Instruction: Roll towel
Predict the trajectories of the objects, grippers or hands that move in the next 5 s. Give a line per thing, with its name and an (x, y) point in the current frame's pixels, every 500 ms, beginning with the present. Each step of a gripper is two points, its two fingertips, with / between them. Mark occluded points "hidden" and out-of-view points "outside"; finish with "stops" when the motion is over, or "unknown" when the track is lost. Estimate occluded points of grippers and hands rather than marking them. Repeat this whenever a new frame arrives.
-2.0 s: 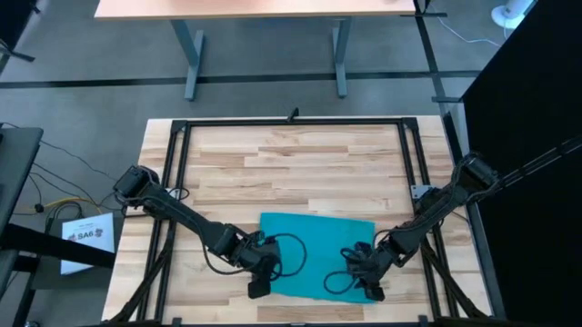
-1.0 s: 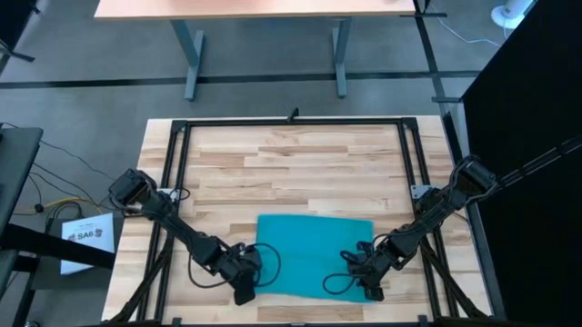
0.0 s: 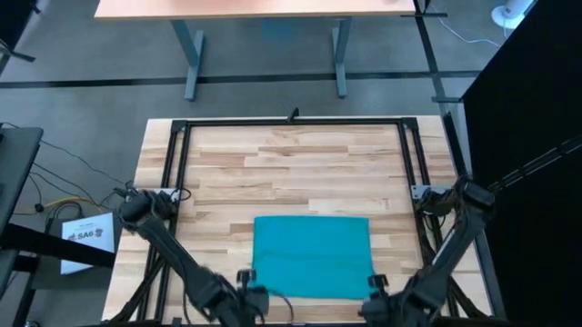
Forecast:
teal towel: (312, 256) (312, 256) (312, 256) (312, 256) (312, 256) (313, 260) (315, 263) stops
robot's left gripper: (260, 303)/(259, 311) (269, 311)/(267, 318) (267, 293)/(266, 301) (264, 287)/(266, 301) (266, 284)/(267, 297) (267, 291)/(267, 292) (264, 308)/(264, 308) (259, 296)/(259, 296) (263, 278)/(263, 278) (264, 269)/(264, 269) (264, 264)/(264, 265)
robot's right gripper: (371, 319)/(369, 310) (360, 325)/(357, 317) (359, 313)/(356, 302) (360, 301)/(360, 285) (357, 301)/(357, 286) (360, 298)/(360, 297) (365, 317)/(365, 316) (367, 318)/(367, 317) (366, 293)/(366, 292) (363, 290)/(363, 289) (363, 289)/(363, 288)

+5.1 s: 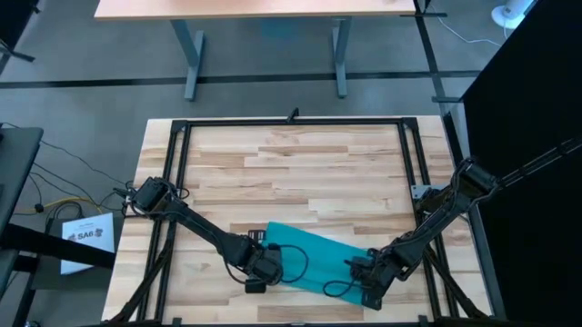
robot's left gripper: (264, 262)/(264, 265) (264, 241)/(264, 251) (267, 247)/(268, 258) (258, 260)/(258, 266) (266, 247)/(266, 253) (266, 248)/(266, 254) (261, 250)/(261, 256) (260, 239)/(260, 245) (245, 238)/(246, 245) (244, 251)/(246, 258) (271, 257)/(272, 265)

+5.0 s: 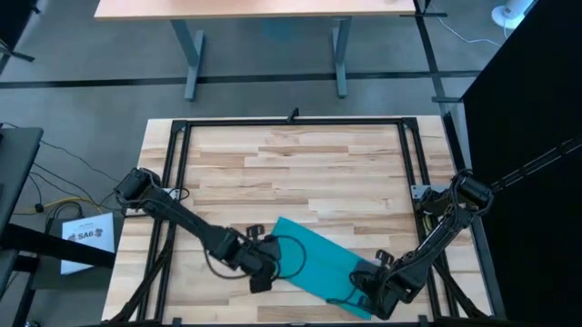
teal towel: (322, 267) (322, 260) (321, 254) (322, 248) (323, 242) (325, 238) stops
robot's left gripper: (271, 257)/(272, 265) (274, 249)/(275, 257) (265, 251)/(265, 259) (264, 251)/(263, 259) (266, 244)/(266, 252) (276, 232)/(277, 240) (268, 220)/(269, 230) (264, 216)/(264, 225) stops
robot's right gripper: (362, 283)/(363, 282) (351, 268)/(352, 267) (350, 251)/(350, 250) (345, 220)/(345, 219) (349, 233)/(349, 232) (380, 249)/(380, 243) (385, 243)/(389, 234) (381, 223)/(385, 218) (378, 233)/(383, 229) (375, 238)/(380, 233) (378, 241)/(379, 241)

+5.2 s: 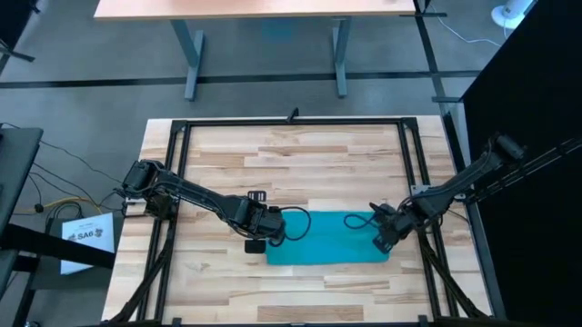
robot's left gripper: (264, 217)/(263, 226) (263, 218)/(263, 228) (276, 223)/(275, 232) (280, 226)/(280, 235) (292, 244)/(292, 254) (294, 254)/(294, 265) (291, 258)/(292, 273) (294, 259)/(294, 273) (292, 249)/(294, 263) (291, 254)/(291, 256) (288, 263)/(288, 263)
robot's right gripper: (384, 241)/(384, 241) (391, 237)/(391, 237) (389, 239)/(390, 238) (395, 255)/(399, 249) (391, 256)/(393, 246) (391, 256)/(392, 244) (389, 253)/(389, 241) (386, 256)/(386, 243) (383, 260)/(383, 248) (382, 258)/(382, 257) (383, 268)/(383, 267)

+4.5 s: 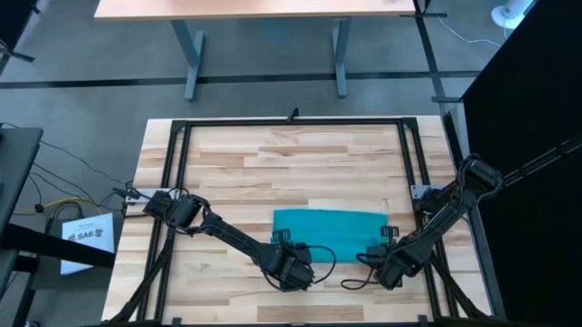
teal towel: (330, 236) (331, 246) (333, 267) (329, 262) (331, 256) (332, 252) stops
robot's left gripper: (291, 254)/(291, 256) (288, 263)/(288, 263) (283, 273)/(283, 273) (283, 265)/(283, 265) (288, 249)/(288, 250) (291, 238)/(291, 239) (286, 220)/(286, 229) (305, 231)/(304, 241) (303, 234)/(302, 244) (288, 235)/(288, 245) (303, 234)/(303, 244)
robot's right gripper: (382, 258)/(382, 257) (383, 268)/(383, 267) (393, 297)/(393, 295) (395, 282)/(395, 281) (392, 265)/(392, 263) (390, 261)/(390, 260) (394, 260)/(396, 251) (377, 261)/(377, 252) (373, 258)/(373, 249) (386, 259)/(386, 250) (378, 269)/(377, 260)

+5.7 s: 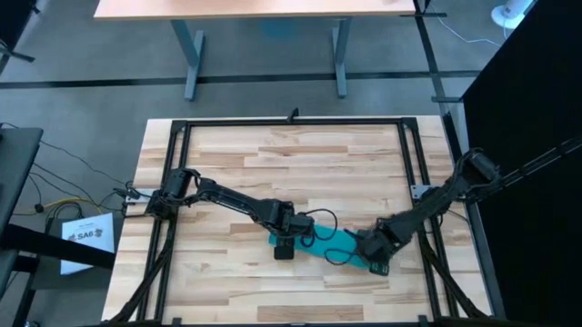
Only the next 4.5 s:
teal towel: (327, 247) (320, 220) (313, 198) (310, 191) stops
robot's left gripper: (289, 230)/(289, 239) (282, 210)/(282, 218) (267, 187)/(268, 195) (266, 183)/(267, 191) (268, 193)/(269, 199) (268, 205)/(268, 205) (252, 205)/(252, 205) (239, 197)/(239, 197) (247, 209)/(247, 209) (246, 206)/(246, 206)
robot's right gripper: (377, 257)/(378, 248) (364, 227)/(365, 221) (358, 202)/(359, 196) (358, 192)/(359, 186) (390, 211)/(392, 204) (385, 198)/(385, 198) (396, 162)/(396, 162) (374, 175)/(374, 175) (373, 181)/(373, 181) (386, 177)/(386, 177)

